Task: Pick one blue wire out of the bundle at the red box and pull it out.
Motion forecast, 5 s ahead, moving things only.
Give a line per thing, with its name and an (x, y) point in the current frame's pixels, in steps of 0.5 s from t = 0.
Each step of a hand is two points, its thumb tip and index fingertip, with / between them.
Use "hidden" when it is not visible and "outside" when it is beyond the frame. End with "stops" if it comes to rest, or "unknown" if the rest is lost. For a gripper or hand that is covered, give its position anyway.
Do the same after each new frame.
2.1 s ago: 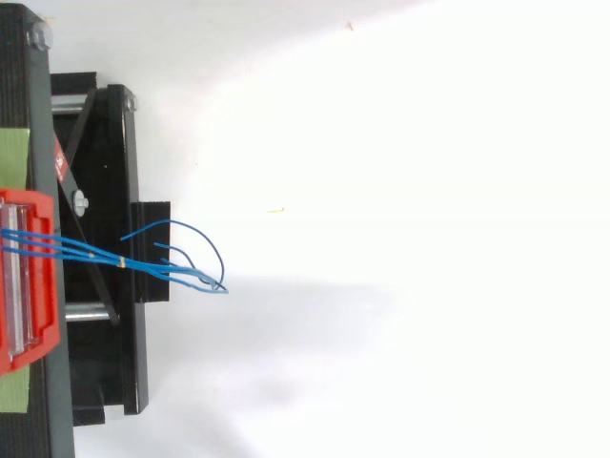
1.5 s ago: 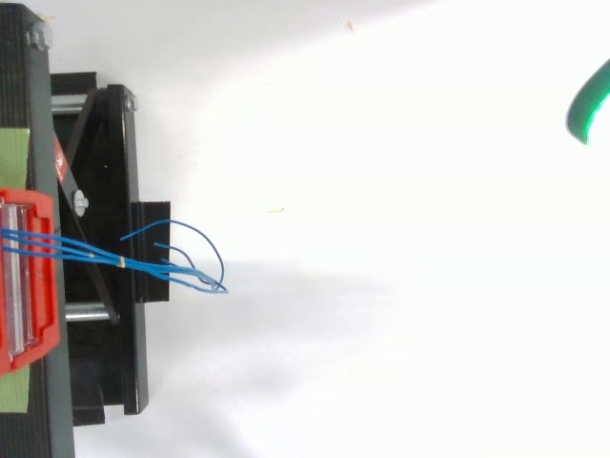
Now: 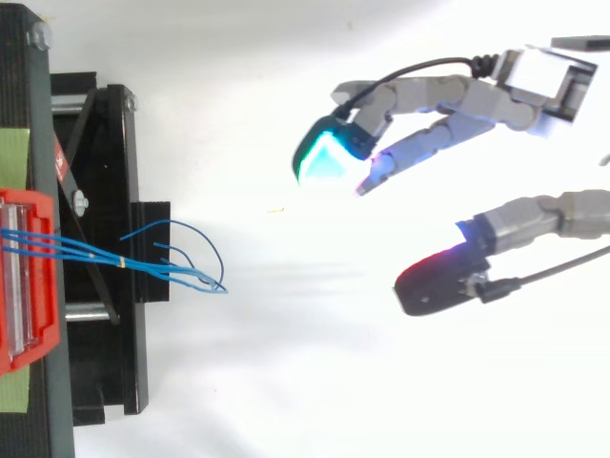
blue wire: (133, 261) (133, 261) (133, 261) (133, 261) (132, 266) (131, 275) (133, 273) (136, 266) (139, 259) (143, 250) (148, 242)
blue wire: (121, 261) (121, 261) (121, 261) (121, 261) (121, 266) (121, 275) (123, 273) (127, 268) (130, 263) (135, 257) (139, 251)
blue wire: (125, 264) (125, 264) (125, 264) (125, 264) (124, 270) (125, 279) (127, 277) (129, 272) (131, 269) (134, 267) (136, 265)
robot hand with glowing fingertips: (397, 275)/(321, 196) (266, 283)/(217, 210) (166, 315)/(118, 242) (134, 337)/(88, 266) (114, 331)/(73, 273) (102, 318)/(64, 278) (105, 306)/(70, 279) (119, 289)/(92, 282) (126, 279)/(101, 284) (123, 270)/(98, 281) (120, 260)/(94, 278)

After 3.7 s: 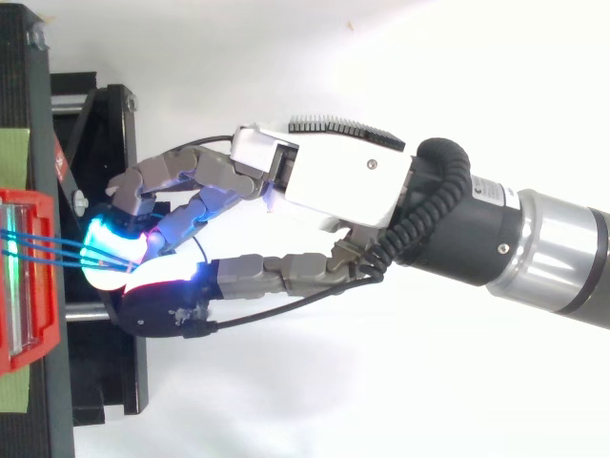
blue wire: (136, 263) (141, 255) (145, 247) (151, 243) (157, 255) (158, 259) (157, 268) stops
blue wire: (128, 266) (132, 260) (137, 254) (142, 249) (147, 255) (148, 261) (146, 277) stops
blue wire: (130, 270) (132, 268) (135, 266) (140, 265) (145, 271) (146, 278) (145, 287) stops
robot hand with glowing fingertips: (128, 284)/(103, 285) (125, 275)/(100, 282) (122, 266)/(96, 279) (127, 261)/(101, 279) (135, 274)/(112, 290) (138, 283)/(112, 296) (141, 303)/(117, 303) (143, 315)/(120, 309) (140, 309)/(122, 310) (135, 300)/(121, 307) (138, 304)/(121, 306)

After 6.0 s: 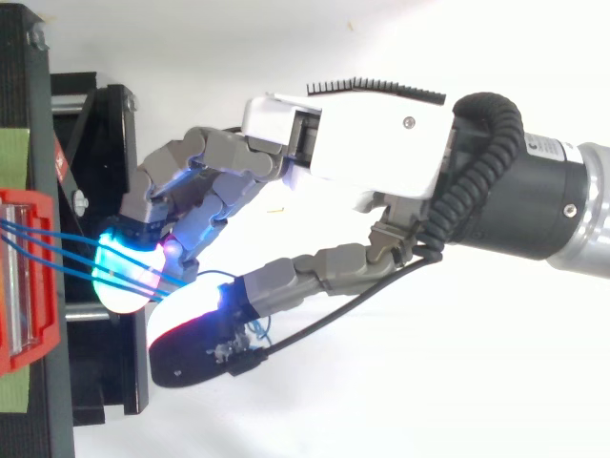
blue wire: (155, 271) (158, 271) (160, 270) (157, 270) (155, 271) (156, 262) (159, 248) (159, 248) (158, 248) (159, 250) (160, 255)
blue wire: (145, 287) (146, 287) (148, 286) (146, 286) (145, 286) (145, 278) (148, 263) (147, 265) (146, 266) (147, 270) (147, 275)
blue wire: (144, 295) (145, 293) (147, 291) (145, 294) (144, 297) (144, 288) (147, 273) (146, 274) (145, 275) (145, 282) (145, 292)
robot hand with glowing fingertips: (152, 333)/(123, 307) (142, 317)/(122, 309) (132, 302)/(121, 311) (141, 313)/(121, 310) (150, 325)/(122, 309) (144, 315)/(124, 302) (128, 290)/(128, 291) (126, 287)/(121, 289) (124, 284)/(113, 288) (125, 280)/(115, 294) (133, 291)/(116, 300)

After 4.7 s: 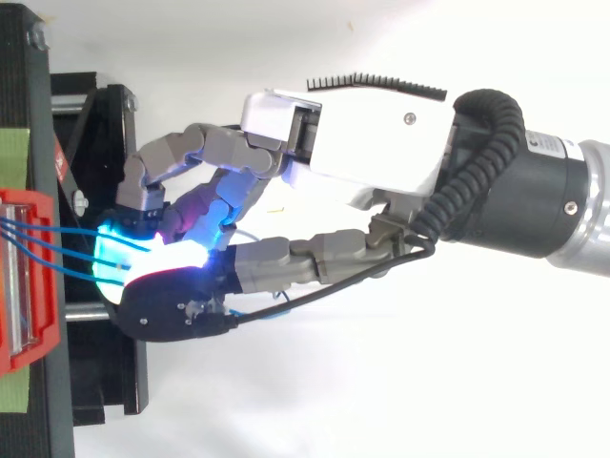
blue wire: (159, 252) (160, 257) (155, 267) (156, 262) (157, 256) (160, 252) (163, 248) (159, 256) (156, 266) (156, 274) (156, 272)
blue wire: (148, 272) (146, 277) (143, 286) (144, 281) (145, 277) (147, 277) (150, 278) (146, 282) (142, 294) (140, 300) (140, 300)
blue wire: (146, 286) (144, 296) (141, 305) (142, 301) (142, 296) (144, 296) (147, 298) (141, 306) (128, 317) (107, 300) (111, 295)
robot hand with glowing fingertips: (127, 278)/(117, 298) (137, 301)/(114, 302) (150, 327)/(112, 305) (139, 313)/(112, 303) (129, 300)/(112, 301) (127, 314)/(114, 300) (128, 335)/(118, 299) (131, 313)/(114, 307) (149, 344)/(114, 313) (145, 352)/(99, 317) (131, 339)/(97, 316)

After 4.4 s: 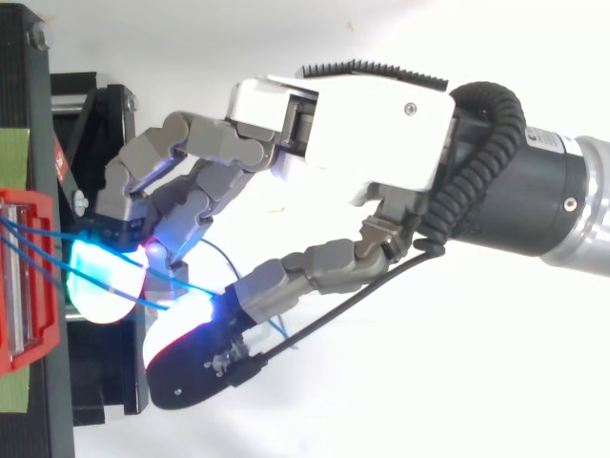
blue wire: (156, 274) (156, 272) (156, 271) (159, 261) (161, 255) (158, 274) (157, 271) (159, 262) (161, 248) (160, 256) (163, 232)
blue wire: (140, 301) (140, 300) (140, 299) (142, 290) (143, 285) (139, 311) (138, 310) (140, 296) (143, 284) (143, 289) (148, 260)
blue wire: (107, 301) (110, 296) (113, 292) (117, 285) (118, 281) (114, 294) (115, 292) (118, 285) (120, 279) stops
robot hand with glowing fingertips: (148, 355)/(99, 318) (134, 342)/(98, 316) (120, 329)/(96, 315) (105, 302)/(94, 307) (99, 288)/(95, 301) (119, 336)/(95, 318) (129, 353)/(96, 313) (114, 346)/(98, 308) (98, 311)/(97, 298) (124, 324)/(99, 303) (141, 294)/(124, 284)

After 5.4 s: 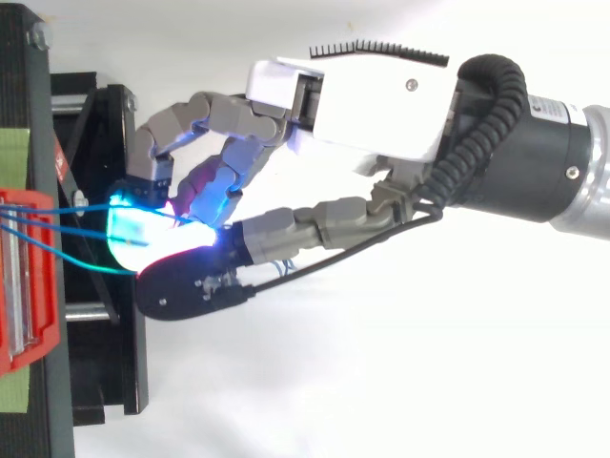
blue wire: (165, 215) (166, 210) (173, 199) (176, 199) (174, 194) (168, 204) (166, 206) (167, 204) (164, 209) (163, 204) (166, 222)
blue wire: (150, 244) (151, 243) (154, 230) (157, 223) (155, 239) (148, 262) (143, 278) (139, 286) (136, 291) (139, 279) (137, 279)
robot hand with glowing fingertips: (140, 268)/(132, 267) (157, 253)/(142, 239) (180, 238)/(167, 226) (176, 235)/(164, 232) (167, 235)/(169, 232) (187, 261)/(164, 241) (184, 265)/(161, 244) (164, 254)/(160, 241) (169, 264)/(147, 249) (148, 251)/(134, 260) (150, 275)/(138, 279)

